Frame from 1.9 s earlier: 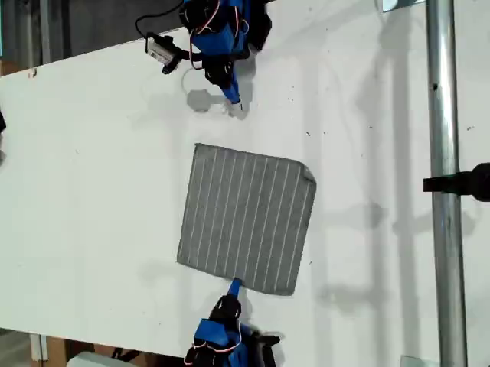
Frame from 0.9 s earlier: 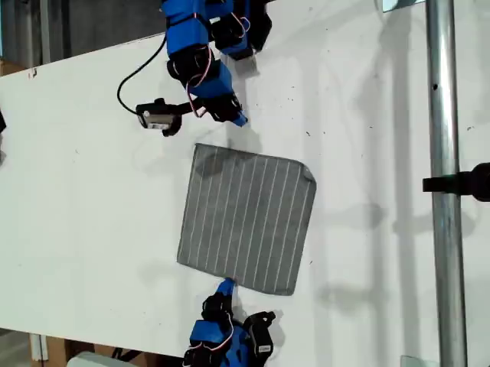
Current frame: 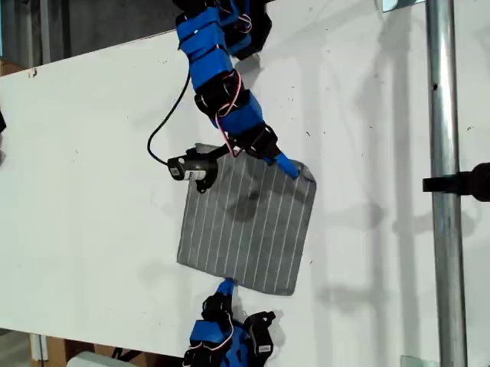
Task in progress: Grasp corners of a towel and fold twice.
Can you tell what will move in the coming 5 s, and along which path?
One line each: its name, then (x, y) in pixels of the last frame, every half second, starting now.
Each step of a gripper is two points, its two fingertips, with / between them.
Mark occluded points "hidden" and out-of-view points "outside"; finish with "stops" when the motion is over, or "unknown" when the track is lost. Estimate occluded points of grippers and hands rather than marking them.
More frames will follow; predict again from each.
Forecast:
gray striped towel: (245, 217) (245, 217) (245, 217) (246, 217) (246, 216) (246, 216) (246, 216) (246, 216) (250, 216) (265, 214) (251, 210)
robot's left gripper: (230, 276)/(230, 276) (230, 276)/(230, 276) (230, 276)/(230, 276) (230, 275)/(230, 275) (233, 280)/(233, 280) (260, 286)/(257, 288) (267, 287)/(250, 299) (280, 289)/(266, 301) (289, 284)/(288, 285) (300, 290)/(300, 290) (228, 271)/(228, 272)
robot's right gripper: (270, 163)/(287, 176) (280, 155)/(298, 170) (289, 160)/(305, 175) (291, 162)/(292, 162) (289, 162)/(290, 162) (289, 162)/(289, 162) (289, 162)/(289, 162) (289, 162)/(290, 162) (290, 161)/(290, 161) (317, 153)/(317, 153) (250, 136)/(250, 137)

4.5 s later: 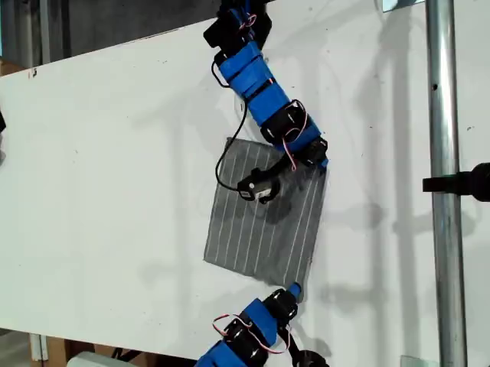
gray striped towel: (266, 214) (250, 210) (235, 205) (229, 210) (227, 215) (223, 216) (223, 216) (223, 216) (226, 207) (247, 168) (245, 187)
robot's left gripper: (299, 290)/(298, 290) (223, 271)/(222, 271) (195, 262)/(195, 262) (220, 266)/(220, 267) (219, 268)/(216, 276) (232, 281)/(229, 282) (268, 284)/(265, 284) (269, 284)/(266, 285) (273, 287)/(270, 288) stops
robot's right gripper: (315, 153)/(316, 153) (246, 135)/(246, 136) (218, 128)/(218, 128) (245, 126)/(246, 127) (241, 122)/(248, 134) (237, 103)/(242, 119) (233, 122)/(231, 138) (238, 149)/(237, 173) (236, 147)/(236, 148) (246, 111)/(247, 111) (237, 173)/(237, 174)

